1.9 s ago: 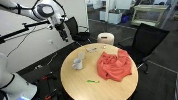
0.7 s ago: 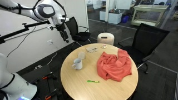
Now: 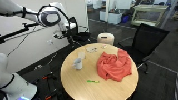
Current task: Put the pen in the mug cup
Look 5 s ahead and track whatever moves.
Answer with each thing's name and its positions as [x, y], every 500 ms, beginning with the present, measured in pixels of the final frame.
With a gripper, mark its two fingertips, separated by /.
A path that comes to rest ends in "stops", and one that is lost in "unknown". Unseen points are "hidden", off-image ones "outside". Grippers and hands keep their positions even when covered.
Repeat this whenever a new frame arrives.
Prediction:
gripper: [74, 49]/[72, 45] [78, 57]/[77, 51] [82, 67]/[82, 59] [86, 75]/[87, 66] [87, 77]/[89, 68] [88, 79]/[90, 70] [92, 82]/[94, 73] [95, 83]/[96, 75] [96, 84]/[97, 76] [96, 85]/[97, 77] [96, 85]/[96, 78]

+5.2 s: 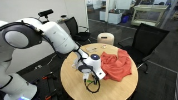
green pen: [93, 81] [94, 79] [94, 77] [91, 71] [85, 62] [78, 57] [78, 57] [78, 57] [79, 57] [81, 54] [82, 52]
gripper: [96, 84]/[96, 80] [96, 83]/[96, 82] [97, 80]/[97, 79] [96, 71]/[96, 70] [88, 62]/[88, 61] [81, 56]/[81, 56] [81, 56]/[81, 56] [81, 56]/[81, 56] [83, 56]/[82, 55] [85, 52]/[84, 52] [84, 48]/[83, 48]

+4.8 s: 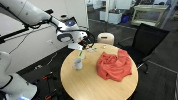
gripper: [84, 49]/[83, 49] [83, 48]/[82, 48] [81, 50]/[80, 50] [78, 48]/[77, 49] [76, 45]/[75, 46] [74, 47]/[73, 47] [74, 51]/[73, 51] [74, 53]/[73, 53] [76, 53]/[75, 53] [76, 55]/[76, 55] [78, 54]/[74, 56]

